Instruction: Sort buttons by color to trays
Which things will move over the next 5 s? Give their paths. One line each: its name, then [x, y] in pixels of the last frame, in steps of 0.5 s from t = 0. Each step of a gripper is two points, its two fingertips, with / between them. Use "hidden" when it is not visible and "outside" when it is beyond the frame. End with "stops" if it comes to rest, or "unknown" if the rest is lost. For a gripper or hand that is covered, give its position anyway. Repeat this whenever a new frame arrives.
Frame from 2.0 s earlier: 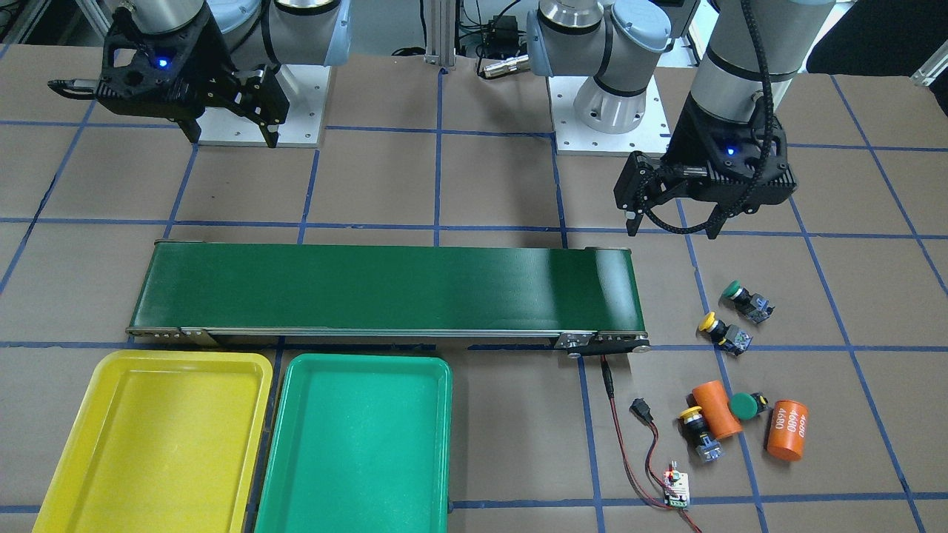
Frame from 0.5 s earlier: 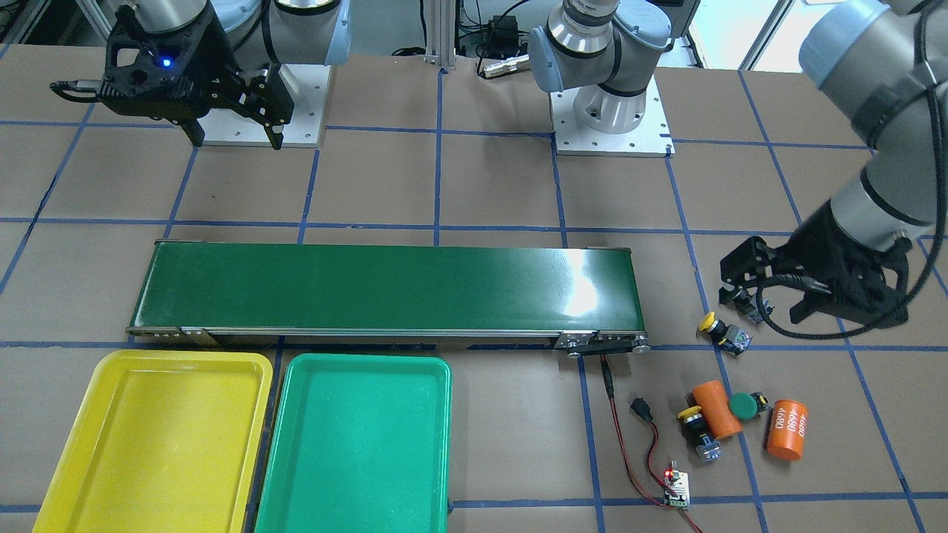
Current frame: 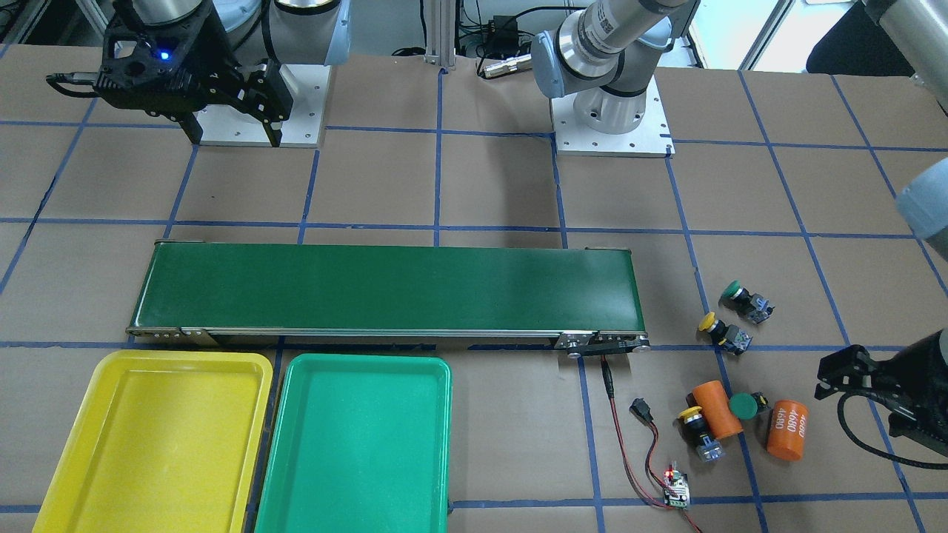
orange cylinder with white lettering: [787, 429] [787, 429] [787, 430] [787, 432] [791, 433] [803, 428] [760, 396] [684, 346] [607, 297] [591, 285] [581, 285]
robot's left gripper: [885, 427]/[817, 393] [863, 453]/[806, 417] [840, 442]/[789, 412] [823, 439]/[775, 411] [821, 442]/[775, 417] [813, 434]/[786, 419] [798, 387]/[775, 365] [701, 328]/[685, 300] [618, 312]/[612, 285] [603, 298]/[598, 272] [601, 303]/[590, 261]

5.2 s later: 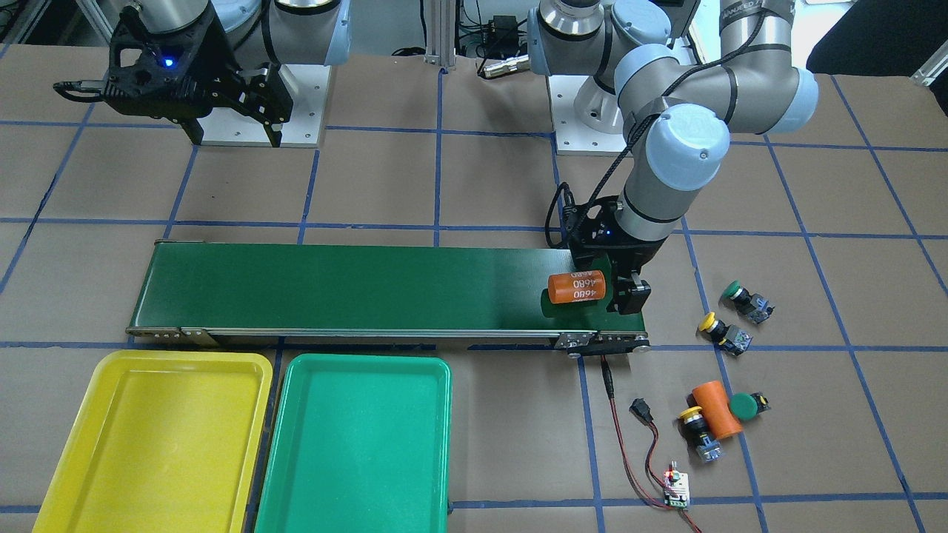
orange cylinder with white lettering: [576, 287] [566, 288] [556, 289] [545, 289] [536, 289] [526, 289] [516, 288] [506, 287] [496, 287] [486, 287] [476, 287]
green push button: [748, 404] [748, 404] [748, 404] [748, 404] [748, 403] [746, 397] [748, 391] [741, 375] [687, 332] [642, 306] [601, 288]
robot's left gripper: [610, 308]/[595, 259] [695, 344]/[667, 287] [779, 393]/[747, 334] [803, 437]/[774, 378] [776, 433]/[754, 376] [752, 422]/[733, 369] [744, 408]/[736, 389] [744, 385]/[734, 366] [684, 331]/[669, 316] [629, 286]/[610, 282] [577, 264]/[559, 264]

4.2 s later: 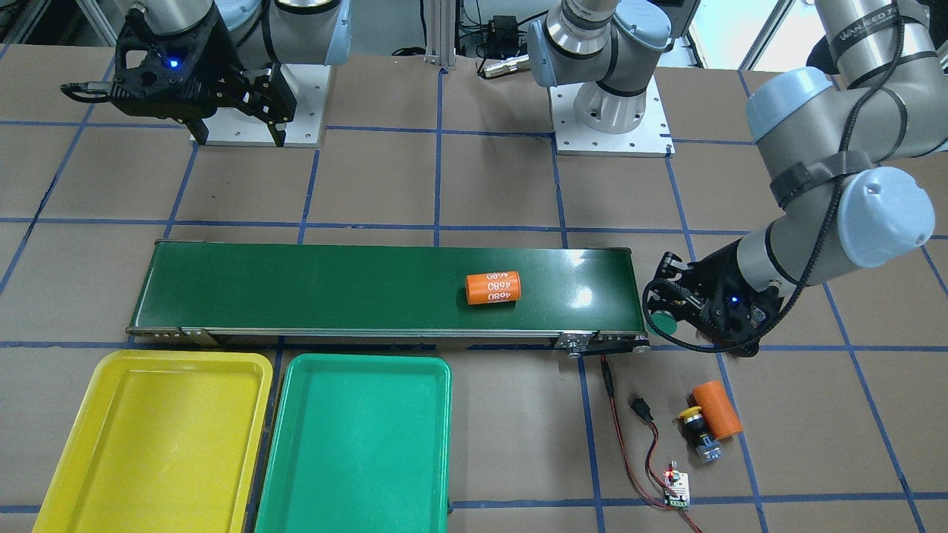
orange cylinder with white lettering: [493, 287] [483, 287] [473, 287] [462, 287] [452, 287] [442, 287] [431, 287] [421, 287] [410, 287] [400, 287] [389, 287]
green push button: [668, 317] [628, 300] [587, 283] [565, 275] [556, 274] [546, 272] [535, 270] [525, 269] [515, 269] [505, 269] [496, 269]
robot's left gripper: [665, 316]/[648, 304] [607, 275]/[588, 274] [572, 260]/[554, 260] [579, 268]/[553, 269] [612, 280]/[558, 283] [704, 342]/[648, 348] [753, 381]/[702, 393] [762, 341]/[717, 351] [771, 308]/[734, 325] [756, 311]/[726, 338] [742, 317]/[714, 341]
robot's right gripper: [280, 145]/[209, 143] [279, 145]/[209, 143] [278, 145]/[207, 142] [278, 146]/[207, 143] [276, 148]/[205, 145] [277, 148]/[208, 144] [282, 151]/[215, 147] [284, 152]/[216, 148] [286, 151]/[219, 147] [289, 152]/[222, 149] [291, 165]/[223, 162]

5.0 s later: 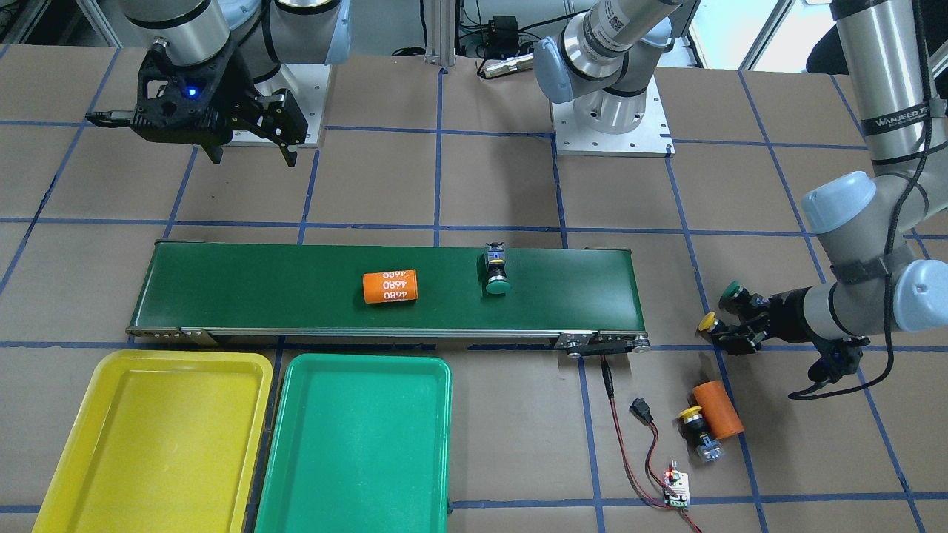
orange cylinder with white lettering: [390, 287] [379, 287] [369, 286] [358, 286] [348, 286] [337, 286] [327, 286] [315, 286] [304, 286] [294, 286] [284, 286]
green push button: [496, 269] [486, 269] [476, 268] [467, 268] [457, 268] [447, 268] [436, 268] [426, 268] [416, 268] [406, 269] [397, 273]
yellow push button: [724, 333] [727, 333] [729, 332] [717, 325] [676, 304] [634, 284] [594, 267] [577, 265] [566, 267] [554, 268] [545, 268]
robot's left gripper: [742, 317]/[714, 341] [737, 320]/[710, 342] [730, 331]/[713, 345] [741, 332]/[725, 345] [725, 306]/[704, 313] [643, 285]/[617, 285] [596, 268]/[571, 266] [607, 273]/[563, 271] [716, 299]/[663, 297] [782, 303]/[739, 312] [769, 300]/[729, 314]
robot's right gripper: [291, 164]/[224, 161] [301, 189]/[233, 187] [311, 199]/[245, 197] [323, 202]/[259, 202] [325, 209]/[262, 208] [328, 217]/[267, 214] [352, 233]/[292, 228] [407, 262]/[351, 255] [431, 265]/[377, 258] [426, 273]/[377, 265] [408, 276]/[390, 273]

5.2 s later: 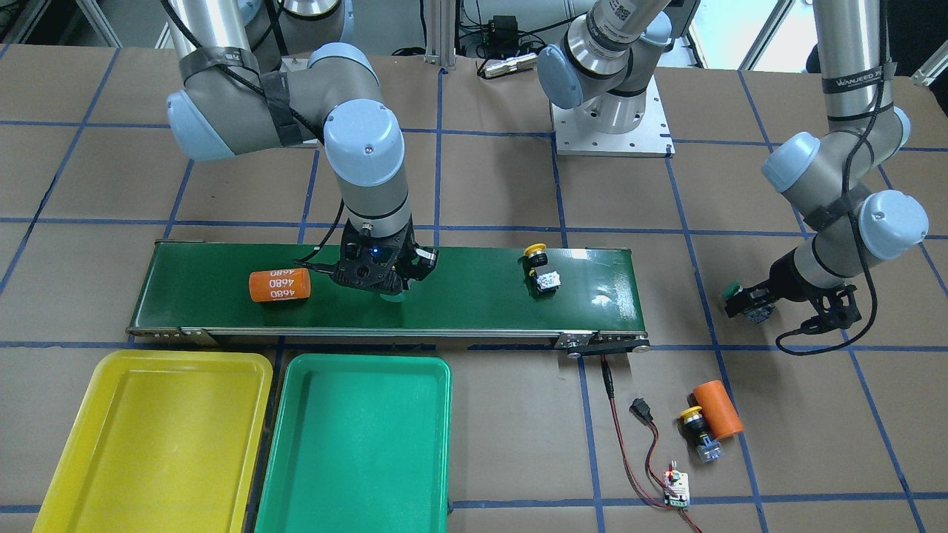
orange cylinder with white lettering: [279, 286] [268, 286] [258, 286] [247, 286] [236, 285] [224, 284] [212, 284] [200, 283] [188, 283] [177, 283] [165, 283]
green push button: [393, 275] [360, 330] [330, 384] [332, 435] [335, 477] stops
yellow push button: [541, 268] [531, 268] [522, 268] [511, 268] [501, 268] [490, 268] [479, 268] [468, 268] [458, 268] [447, 268] [437, 268]
green push button: [748, 302] [735, 305] [713, 308] [637, 301] [580, 292] [569, 289] [557, 287] [545, 284] [535, 284] [524, 284] [514, 284]
robot's left gripper: [765, 300]/[726, 314] [756, 308]/[742, 313] [716, 312]/[699, 314] [636, 304]/[617, 302] [588, 294]/[569, 292] [599, 286]/[558, 283] [701, 323]/[648, 327] [758, 369]/[711, 383] [753, 384]/[710, 401] [750, 396]/[708, 413] [747, 399]/[705, 416]
robot's right gripper: [404, 284]/[386, 281] [365, 332]/[344, 328] [346, 387]/[325, 384] [348, 424]/[325, 420] [357, 404]/[302, 396] [350, 323]/[290, 314] [338, 277]/[279, 267] [339, 261]/[279, 251] [339, 260]/[279, 249] [340, 257]/[281, 247] [349, 257]/[291, 248]

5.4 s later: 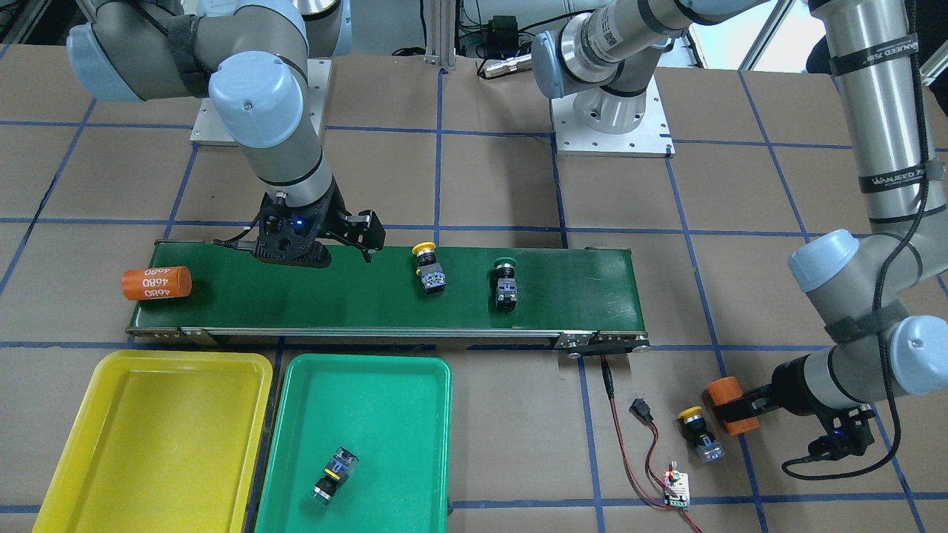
orange cylinder with white lettering: [156, 283] [132, 289] [93, 303] [67, 312] stops
yellow push button: [428, 268] [418, 268] [408, 268] [388, 272] [344, 284] [301, 296] [241, 332] [149, 412] [143, 441] [151, 444] [151, 444]
green push button: [505, 284] [494, 284] [483, 284] [472, 284] [461, 284] [450, 283] [439, 283] [427, 283] [416, 283] [405, 283] [394, 283]
plain orange cylinder: [733, 406] [744, 398] [751, 389] [743, 371] [701, 336] [660, 300] [624, 278] [600, 283] [578, 283] [551, 281] [521, 279]
robot's left gripper: [758, 397]/[717, 413] [752, 389]/[713, 405] [751, 391]/[728, 399] [748, 355]/[723, 360] [690, 307]/[662, 306] [654, 280]/[627, 276] [627, 271]/[601, 266] [609, 278]/[582, 275] [623, 277]/[574, 273] [684, 339]/[629, 343] [703, 406]/[656, 430]
robot's right gripper: [366, 258]/[310, 253] [387, 267]/[332, 264] [401, 267]/[346, 263] [412, 271]/[358, 269] [391, 276]/[356, 274] [357, 293]/[332, 291] [217, 355]/[188, 353] [141, 430]/[110, 430] [151, 436]/[100, 436] [187, 349]/[117, 350] [282, 267]/[215, 267]

